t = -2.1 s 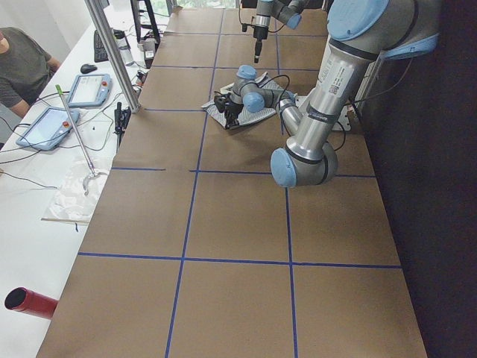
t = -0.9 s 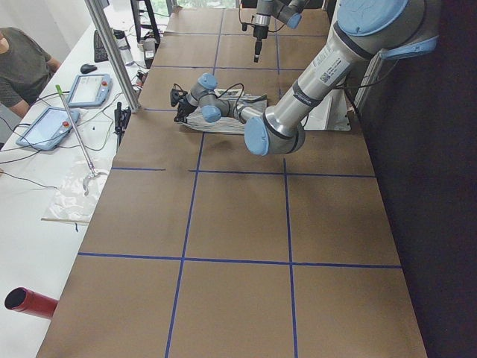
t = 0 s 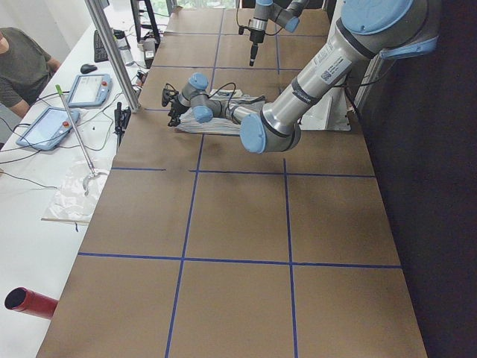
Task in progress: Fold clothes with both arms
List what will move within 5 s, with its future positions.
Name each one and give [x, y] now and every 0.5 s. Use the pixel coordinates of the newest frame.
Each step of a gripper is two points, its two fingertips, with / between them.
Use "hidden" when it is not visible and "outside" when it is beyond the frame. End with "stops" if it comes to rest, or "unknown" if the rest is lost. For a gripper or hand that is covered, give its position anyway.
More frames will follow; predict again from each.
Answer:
robot's left gripper: [170, 127]/[170, 118] [176, 128]/[177, 113] [180, 129]/[182, 114] stops
robot's right gripper: [250, 67]/[251, 64] [243, 79]/[243, 72] [250, 96]/[248, 85] [254, 101]/[252, 89] [255, 100]/[253, 88] [254, 91]/[251, 79] [248, 82]/[244, 70] [236, 95]/[233, 84] [238, 98]/[235, 87] [239, 97]/[235, 85] [235, 79]/[231, 68]

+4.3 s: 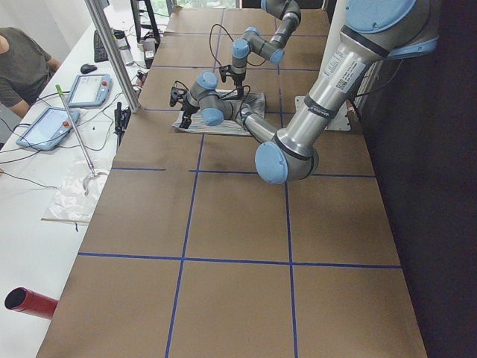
robot's left gripper: [181, 128]/[182, 112] [181, 127]/[182, 111] [181, 127]/[183, 111] [182, 126]/[183, 110] [184, 127]/[185, 111] [184, 127]/[186, 111] [184, 127]/[186, 111] [184, 126]/[186, 110] [185, 123]/[186, 107] [208, 123]/[205, 106] [249, 122]/[241, 109]
robot's right gripper: [239, 98]/[236, 86] [236, 89]/[232, 77] [233, 74]/[229, 63] [210, 89]/[207, 77] [206, 100]/[203, 88] [211, 102]/[207, 90] [211, 101]/[207, 89] [205, 88]/[201, 76] [197, 71]/[193, 61] [204, 71]/[201, 62] [220, 72]/[218, 65]

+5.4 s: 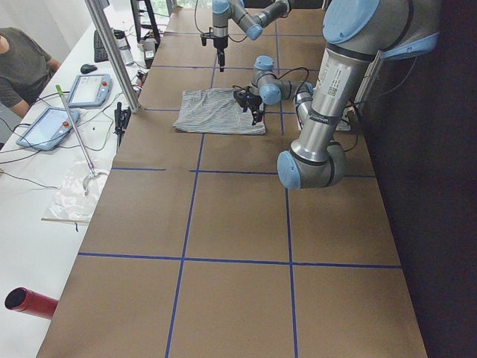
robot's left gripper: [254, 130]/[245, 119] [259, 134]/[251, 123] [264, 134]/[257, 124] [261, 132]/[258, 128] [259, 128]/[259, 128] [259, 126]/[259, 126] stops
robot's right gripper: [222, 73]/[220, 66] [222, 73]/[221, 66] [222, 73]/[221, 66] [222, 73]/[221, 66] [222, 73]/[221, 66] [230, 77]/[230, 71] [239, 87]/[246, 81] [250, 98]/[261, 92] [254, 102]/[265, 96] stops

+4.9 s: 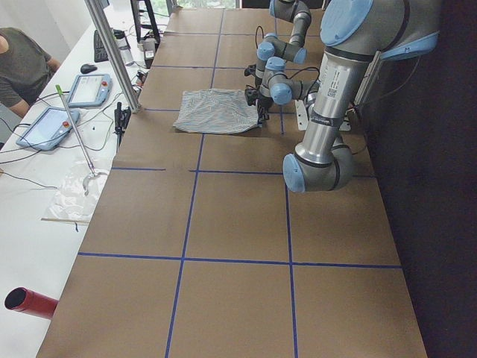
striped shirt: [220, 112] [220, 112] [221, 111] [224, 110] [227, 111] [231, 111] [228, 111] [225, 112] [222, 111] [220, 111] [217, 110]
robot's left gripper: [259, 124]/[259, 124] [259, 123]/[259, 123] [259, 122]/[259, 122] [269, 114]/[269, 113] [281, 112]/[281, 112] [261, 112]/[261, 111] [251, 114]/[251, 114] [213, 119]/[212, 118] [187, 135]/[184, 122] [188, 135]/[185, 119] [175, 149]/[176, 132]
robot's right gripper: [254, 105]/[265, 98] [258, 104]/[261, 102] [259, 103]/[260, 102] [267, 96]/[268, 96] [270, 92]/[271, 91] [256, 90]/[257, 89] [251, 96]/[252, 96] [216, 96]/[217, 96] [185, 89]/[192, 84] [179, 74]/[185, 68] [193, 43]/[194, 35]

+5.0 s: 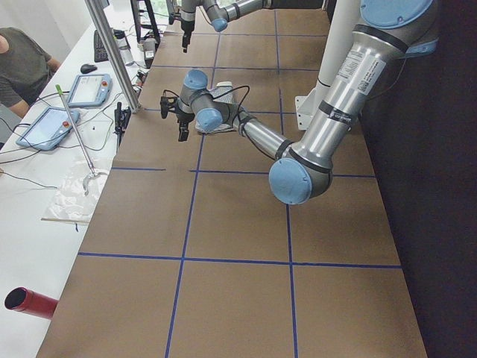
robot's left gripper: [175, 149]/[176, 132] [190, 142]/[187, 125] [205, 128]/[196, 116] [207, 129]/[201, 120] [207, 127]/[204, 124] [208, 131]/[204, 127] [209, 133]/[204, 125] [207, 129]/[207, 129] [198, 131]/[198, 131] [194, 137]/[192, 133] [184, 143]/[181, 128]
robot's right gripper: [193, 42]/[195, 35] [221, 21]/[220, 15] [226, 18]/[225, 12] stops

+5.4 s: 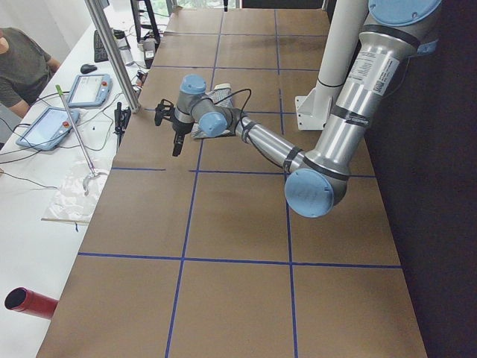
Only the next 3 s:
robot's left gripper: [173, 164]/[177, 147] [164, 210]/[178, 191] [172, 248]/[190, 227] [187, 260]/[200, 236] [196, 259]/[206, 234] [197, 260]/[207, 234] [199, 262]/[206, 236]
robot's right gripper: [226, 13]/[226, 7] [233, 12]/[233, 7] [235, 14]/[235, 8] [237, 15]/[237, 9] [237, 12]/[238, 7] [236, 7]/[238, 2] [237, 7]/[239, 2]

